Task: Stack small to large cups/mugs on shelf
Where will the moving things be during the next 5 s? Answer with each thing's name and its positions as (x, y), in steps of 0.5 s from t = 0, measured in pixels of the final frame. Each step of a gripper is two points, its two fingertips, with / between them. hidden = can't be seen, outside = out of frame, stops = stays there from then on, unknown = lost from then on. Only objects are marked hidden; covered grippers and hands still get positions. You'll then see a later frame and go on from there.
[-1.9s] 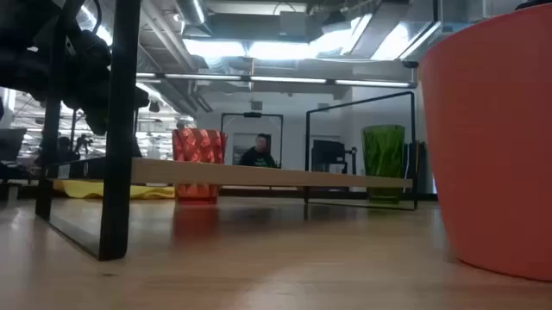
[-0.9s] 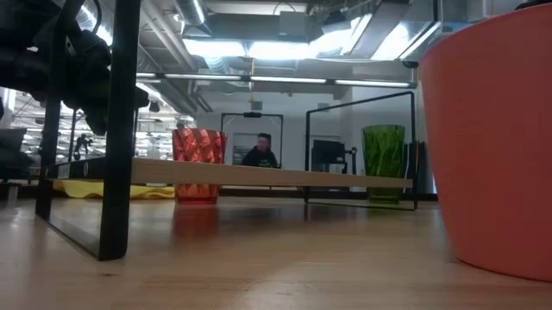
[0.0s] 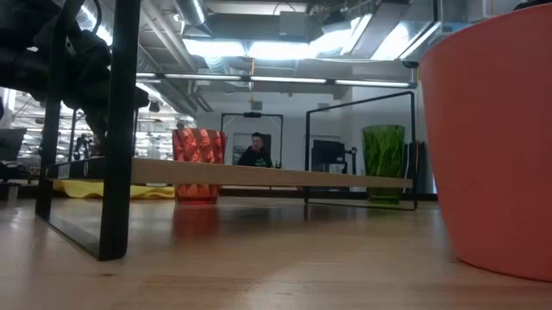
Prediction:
robot's left gripper: (148, 104)/(147, 99) (148, 104)/(147, 100) (157, 98)/(156, 94) (151, 43)/(151, 38) (145, 40)/(145, 34) (137, 22)/(136, 16) (127, 5)/outside outside (152, 3)/outside (179, 30)/(180, 27) (192, 66)/(193, 64)
robot's right gripper: (455, 54)/(445, 65) outside outside outside outside outside outside outside outside outside outside

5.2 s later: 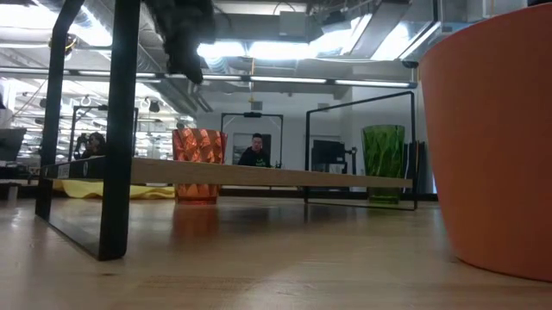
robot's left gripper: (201, 85)/(202, 82) (213, 95)/(214, 93) (218, 41)/(218, 38) (220, 24)/(220, 21) (236, 9)/(236, 6) (240, 1)/outside outside (211, 48)/(211, 46) (195, 105)/(199, 102) (190, 141)/(193, 137) (194, 150)/(197, 146)
robot's right gripper: outside (407, 11)/(417, 19) outside/(373, 6) outside outside/(451, 0) outside outside outside outside outside outside

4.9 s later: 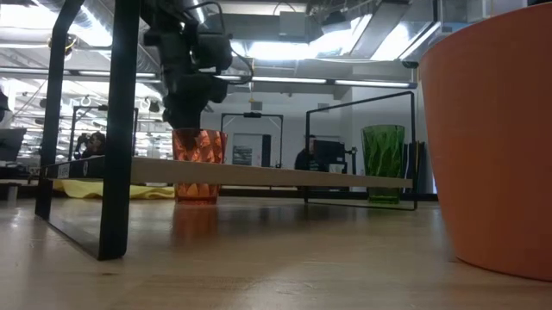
red faceted translucent cup: (198, 165) (198, 165) (197, 165) (193, 161) (216, 129) (266, 82) (290, 108) (292, 122) (293, 126) stops
robot's left gripper: (193, 149)/(196, 146) (198, 150)/(201, 147) (195, 163)/(195, 161) (196, 162)/(196, 161) (215, 111)/(215, 111) (262, 98)/(262, 98) (281, 116)/(281, 116) (288, 124)/(289, 124) (296, 115)/(299, 112) (314, 42)/(317, 37) (314, 19)/(317, 12)
robot's right gripper: outside outside outside outside outside outside/(376, 5) outside outside outside/(415, 4) (417, 52)/(427, 56) (405, 119)/(415, 124)

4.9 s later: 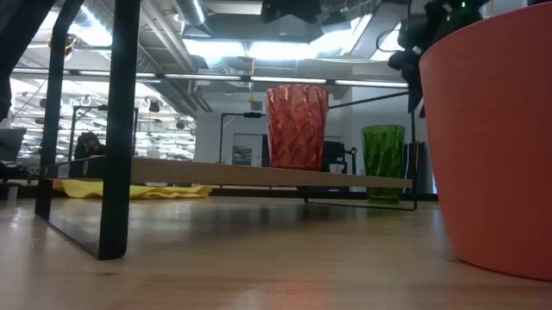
green faceted translucent cup: (383, 164) (383, 164) (384, 152) (383, 96) (382, 49) (365, 49) (348, 75) (338, 100) (332, 120) (340, 122) (340, 122)
robot's left gripper: (314, 20)/(317, 13) (314, 25)/(317, 18) (312, 30)/(315, 24) (291, 52)/(294, 49) (290, 64)/(292, 61) (278, 19)/(280, 15) (261, 27)/(263, 24) (242, 20)/(244, 15) (242, 22)/(244, 17) (243, 32)/(245, 28) (242, 56)/(244, 52)
robot's right gripper: (412, 112)/(423, 117) (402, 133)/(411, 138) (393, 139)/(396, 141) (393, 97)/(394, 97) (399, 12)/(399, 13) (375, 27)/(376, 28) (348, 65)/(349, 65) (336, 78)/(337, 79) (337, 98)/(338, 99) (344, 88)/(351, 92) (364, 19)/(371, 30)

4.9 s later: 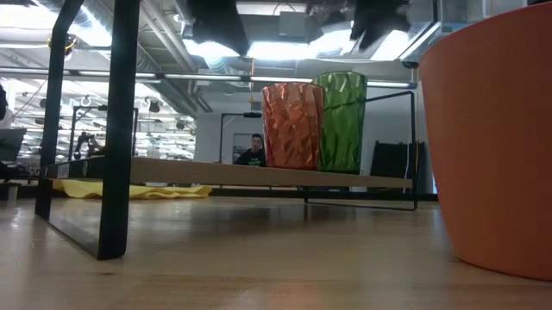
orange opaque plastic cup: (502, 145) (502, 145) (502, 145) (502, 145) (505, 143) (419, 113) (333, 84) (247, 54) (241, 84) (239, 100) (241, 106)
robot's left gripper: (245, 53)/(246, 48) (243, 41)/(244, 36) (234, 13)/(233, 5) outside outside (205, 18)/(204, 10) outside outside outside outside outside
robot's right gripper: (354, 41)/(362, 50) outside outside outside (503, 110)/(510, 126) (487, 125)/(487, 126) (321, 33)/(321, 34) (263, 61)/(264, 62) (260, 93)/(261, 94) (253, 95)/(255, 97) (255, 97)/(259, 100)

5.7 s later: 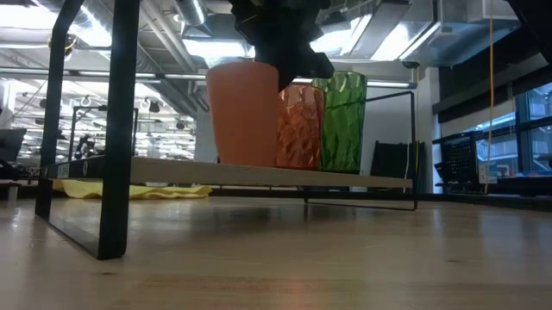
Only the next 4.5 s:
light blue mug: hidden hidden hidden hidden hidden hidden hidden hidden (535, 90) (495, 135)
robot's left gripper: outside outside (179, 5)/(179, 0) (182, 14)/(183, 9) (183, 11)/(184, 5) (188, 18)/(189, 12) (188, 18)/(189, 13) stops
robot's right gripper: (255, 93)/(264, 100) (238, 41)/(247, 49) (387, 1)/(395, 9) outside outside outside outside outside outside (525, 139)/(525, 142)

